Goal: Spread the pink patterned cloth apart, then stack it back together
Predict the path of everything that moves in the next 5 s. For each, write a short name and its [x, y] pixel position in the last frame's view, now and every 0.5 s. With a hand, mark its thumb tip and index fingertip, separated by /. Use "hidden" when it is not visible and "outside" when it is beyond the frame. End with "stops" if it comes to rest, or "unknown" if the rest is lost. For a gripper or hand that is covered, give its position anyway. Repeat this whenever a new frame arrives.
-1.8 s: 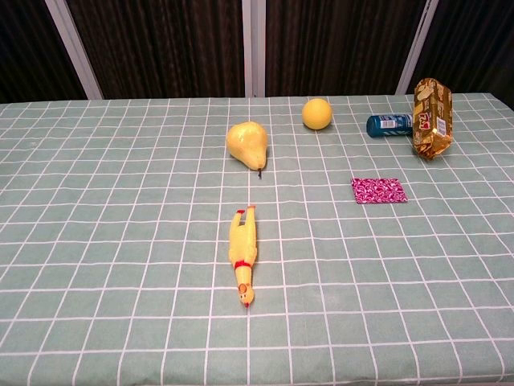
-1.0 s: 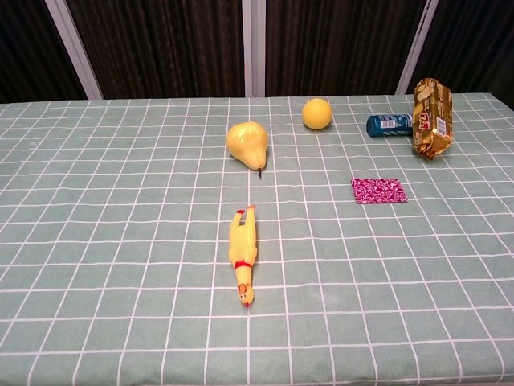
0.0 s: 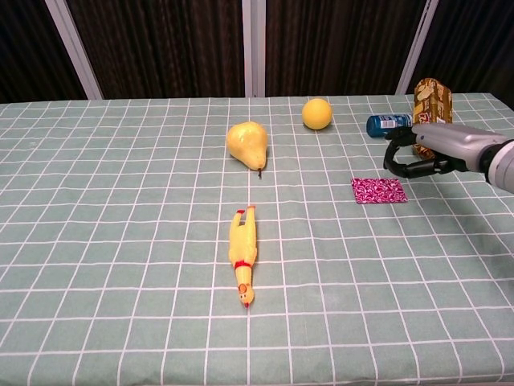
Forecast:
pink patterned cloth piece: [379, 191] [377, 193] [389, 216] [398, 227] [398, 227] [390, 224] stops
pink patterned cloth piece: [379, 191] [377, 193] [384, 203] [388, 207] [388, 207] [367, 203] [367, 203] [363, 204] [354, 205] [330, 207] [323, 207]
robot hand: [388, 164]/[385, 167] [373, 185]/[372, 185] [381, 208]/[379, 207] [405, 202]/[403, 199] [417, 203]/[414, 201] [393, 201]/[391, 199] [392, 199]/[390, 197] [393, 205]/[391, 203] [385, 207]/[383, 204] [361, 211]/[359, 208] [382, 205]/[369, 186]

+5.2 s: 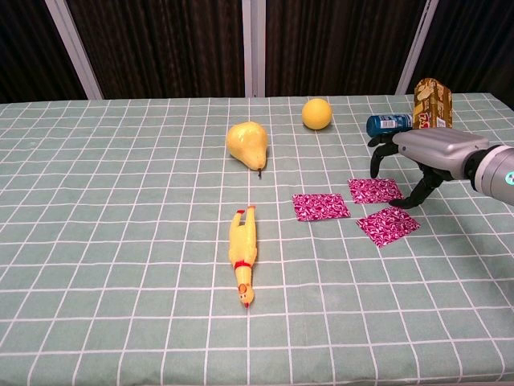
pink patterned cloth piece: [375, 191] [375, 191] [375, 191] [375, 191] [376, 191] [377, 181] [382, 217] [384, 221] [387, 219] [389, 221] [390, 224]
robot hand: [390, 203]/[373, 177] [373, 201]/[357, 176] [372, 204]/[360, 177] [371, 204]/[361, 178] [371, 204]/[362, 178] [378, 194]/[364, 168] [385, 230]/[366, 204] [387, 235]/[367, 209] [391, 234]/[368, 208] [394, 238]/[370, 210] [394, 240]/[369, 212]

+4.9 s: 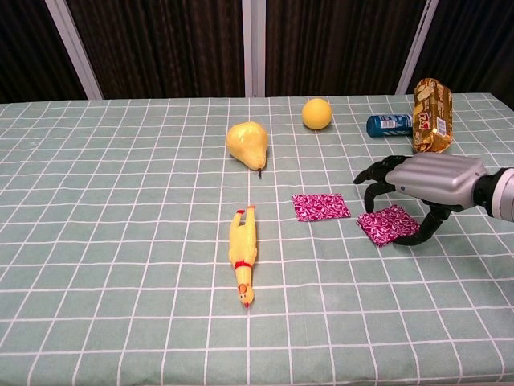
pink patterned cloth piece: [320, 207] [320, 207] [320, 207] [320, 207] [322, 206] [335, 201] [371, 206] [387, 218] [391, 219] stops
robot hand: [394, 240]/[369, 212] [394, 238]/[369, 210] [357, 215]/[339, 184] [326, 218]/[311, 186] [330, 219]/[313, 190] [344, 214]/[326, 187] [381, 217]/[360, 190] [398, 231]/[375, 203] [411, 224]/[388, 191] [455, 177]/[443, 121] [482, 148]/[475, 80]

